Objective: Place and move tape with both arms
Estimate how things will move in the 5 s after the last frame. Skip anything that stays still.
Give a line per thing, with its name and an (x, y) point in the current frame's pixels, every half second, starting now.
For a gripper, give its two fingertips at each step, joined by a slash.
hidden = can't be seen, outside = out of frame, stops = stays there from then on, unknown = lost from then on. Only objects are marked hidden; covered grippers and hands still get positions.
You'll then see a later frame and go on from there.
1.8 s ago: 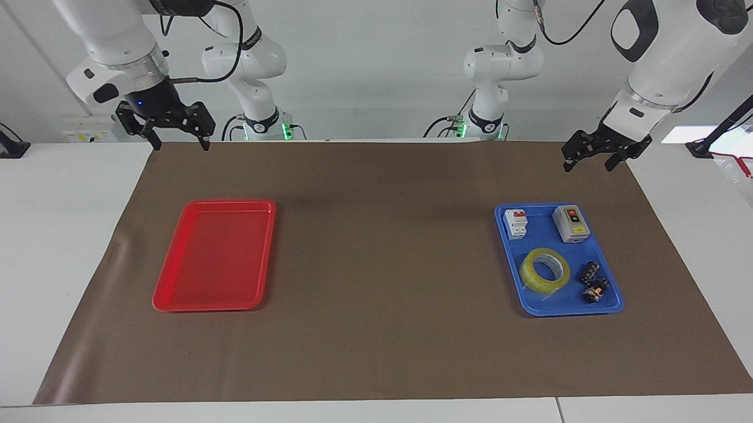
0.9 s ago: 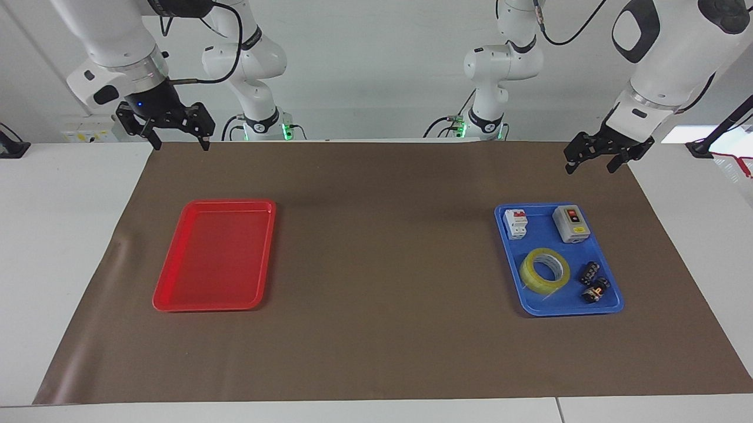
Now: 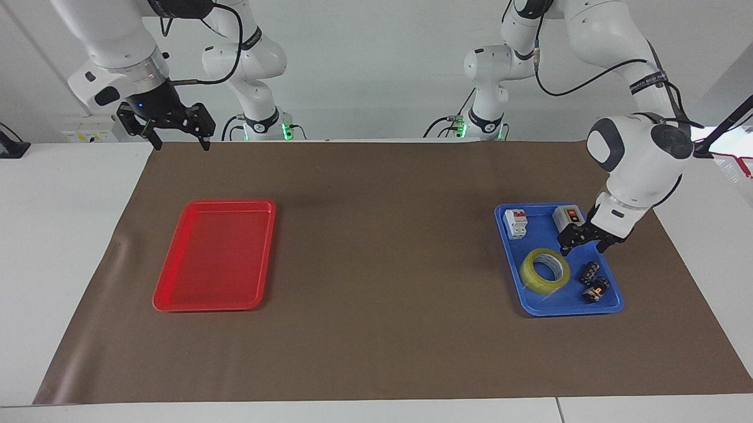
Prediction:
yellow tape roll: (545, 270) (545, 270) (545, 270) (546, 266) (514, 253) (454, 241) (398, 241) (391, 243) stops
robot's left gripper: (566, 252)/(600, 249) (557, 271)/(589, 267) (550, 270)/(579, 267) (559, 270)/(565, 270) (553, 247)/(561, 247) (465, 240)/(472, 240) (408, 241)/(415, 240) (403, 242)/(409, 241) (403, 242)/(428, 236) (462, 224)/(496, 218) (529, 210)/(565, 206)

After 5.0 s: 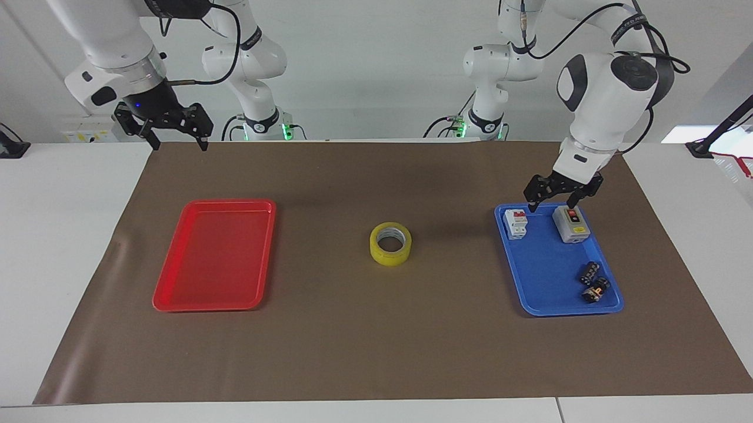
yellow tape roll: (391, 243) (391, 243) (391, 243) (391, 243) (391, 243) (391, 243) (391, 243) (386, 243) (364, 246) (280, 250) (225, 252)
robot's left gripper: (533, 209)/(569, 205) (557, 203)/(594, 199) (565, 196)/(602, 192) (567, 187)/(604, 182) (572, 179)/(609, 175) (579, 175)/(617, 172) stops
robot's right gripper: (158, 147)/(203, 148) (159, 147)/(203, 148) (234, 188)/(276, 182) (322, 228)/(357, 221) (357, 250)/(388, 244) (354, 253)/(386, 247) (357, 254)/(384, 248) (366, 252)/(373, 250) (349, 252)/(356, 251) (258, 260)/(266, 258) (200, 263)/(209, 260)

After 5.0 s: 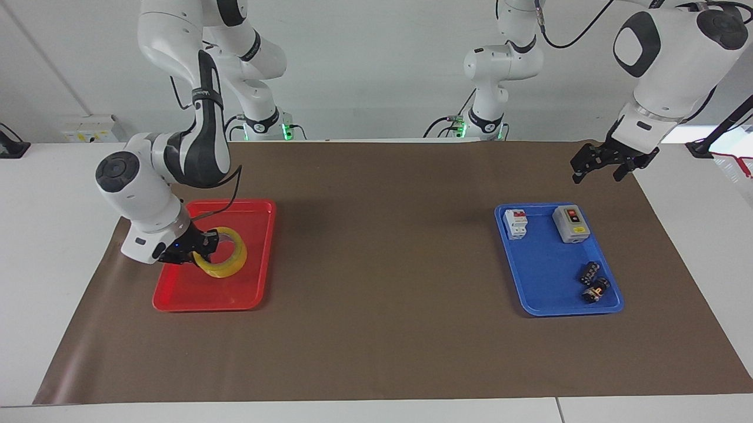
robot's right gripper: (199, 264)/(207, 261) (204, 262)/(212, 259) (209, 261)/(217, 258) (207, 260)/(215, 257) (201, 260)/(211, 257) (185, 261)/(220, 252) (184, 237)/(221, 239) (151, 171)/(194, 175) (153, 151)/(196, 155) (150, 147)/(194, 150) (157, 150)/(202, 152)

